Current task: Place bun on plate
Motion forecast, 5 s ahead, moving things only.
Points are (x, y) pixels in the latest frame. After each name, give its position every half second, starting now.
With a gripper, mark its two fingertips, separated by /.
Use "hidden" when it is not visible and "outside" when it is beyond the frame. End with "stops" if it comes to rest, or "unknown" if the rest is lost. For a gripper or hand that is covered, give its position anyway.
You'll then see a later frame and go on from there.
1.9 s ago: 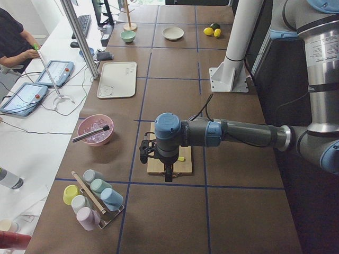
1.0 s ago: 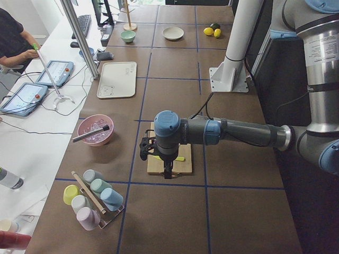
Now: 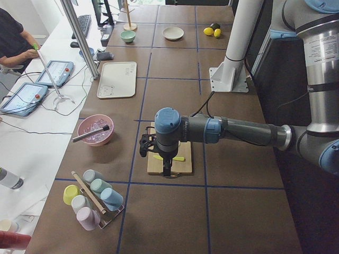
cream round plate: (173, 33) (173, 33) (173, 33) (173, 33) (173, 33) (173, 33) (173, 33) (166, 38) (160, 43) (161, 56) (163, 69)
robot's left gripper: (168, 174)/(169, 155) (167, 173)/(169, 154) (167, 171)/(169, 152) (167, 170)/(169, 152) (167, 170)/(169, 151) (167, 168)/(168, 150) stops
robot's right gripper: (176, 6)/(174, 2) (176, 7)/(174, 4) (173, 16)/(173, 13) (172, 25)/(173, 22) (173, 30)/(174, 26) (174, 30)/(175, 28) (174, 30)/(175, 29) (172, 31)/(172, 31) (163, 37)/(163, 37) (163, 54)/(163, 54) (167, 65)/(167, 65)

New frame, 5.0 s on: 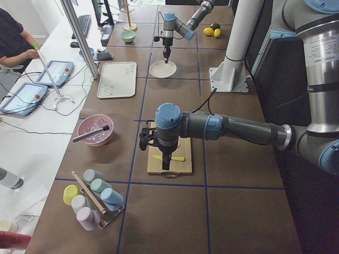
cream round plate: (163, 69) (164, 73) (165, 75) stops
robot's left gripper: (166, 167)/(168, 148) (167, 166)/(169, 147) (167, 166)/(169, 147) (167, 166)/(169, 147) (165, 163)/(167, 144) (164, 147)/(169, 131) (165, 132)/(171, 118) (164, 127)/(170, 115) (166, 131)/(171, 120) (167, 134)/(172, 123) (167, 134)/(172, 124)
robot's right gripper: (167, 65)/(167, 65) (167, 68)/(167, 68) (169, 69)/(169, 69) (169, 70)/(170, 69) (166, 57)/(169, 56) (161, 34)/(165, 34) (169, 24)/(170, 22) (173, 17)/(172, 13) (173, 8)/(171, 3) (173, 5)/outside (173, 5)/outside

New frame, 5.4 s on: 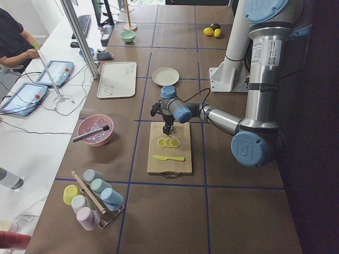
small white bun: (172, 130) (172, 126) (172, 122) (170, 107) (170, 92) (170, 78) (170, 75) (169, 76) stops
robot's left gripper: (168, 135)/(172, 126) (168, 134)/(171, 128) (169, 126)/(170, 123) (168, 100)/(169, 98) (172, 77)/(172, 74) (169, 75)/(169, 73) (168, 78)/(167, 75) (167, 78)/(167, 76) (167, 79)/(167, 76) (167, 80)/(166, 74) (166, 76)/(165, 67)

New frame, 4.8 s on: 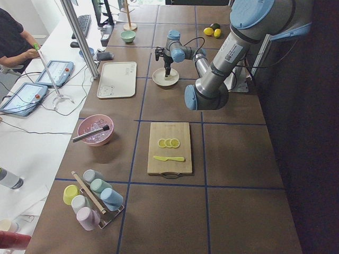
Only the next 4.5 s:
robot's left gripper: (166, 77)/(165, 69) (165, 82)/(167, 73) (156, 113)/(162, 102) (149, 164)/(155, 147) (153, 175)/(156, 156) (153, 177)/(156, 158) (156, 180)/(159, 161) (157, 189)/(161, 170) (161, 191)/(164, 172) (162, 188)/(165, 169)

